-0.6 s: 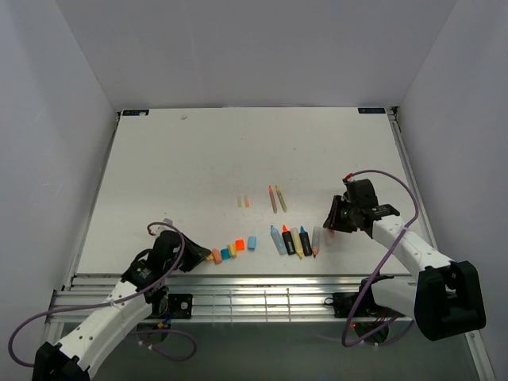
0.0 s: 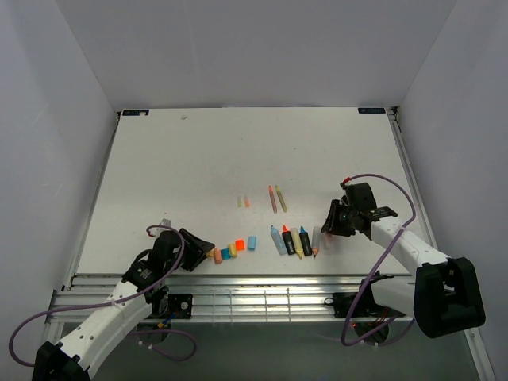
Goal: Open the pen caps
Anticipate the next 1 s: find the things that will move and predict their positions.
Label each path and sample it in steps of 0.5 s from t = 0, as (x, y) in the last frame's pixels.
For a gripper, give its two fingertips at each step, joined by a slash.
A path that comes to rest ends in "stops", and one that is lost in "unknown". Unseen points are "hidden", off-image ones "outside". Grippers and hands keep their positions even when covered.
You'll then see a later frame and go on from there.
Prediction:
robot's left gripper: (205, 255)/(212, 245) (202, 255)/(215, 238) (193, 242)/(208, 224)
robot's right gripper: (323, 230)/(328, 231) (321, 231)/(330, 233) (318, 217)/(340, 221)

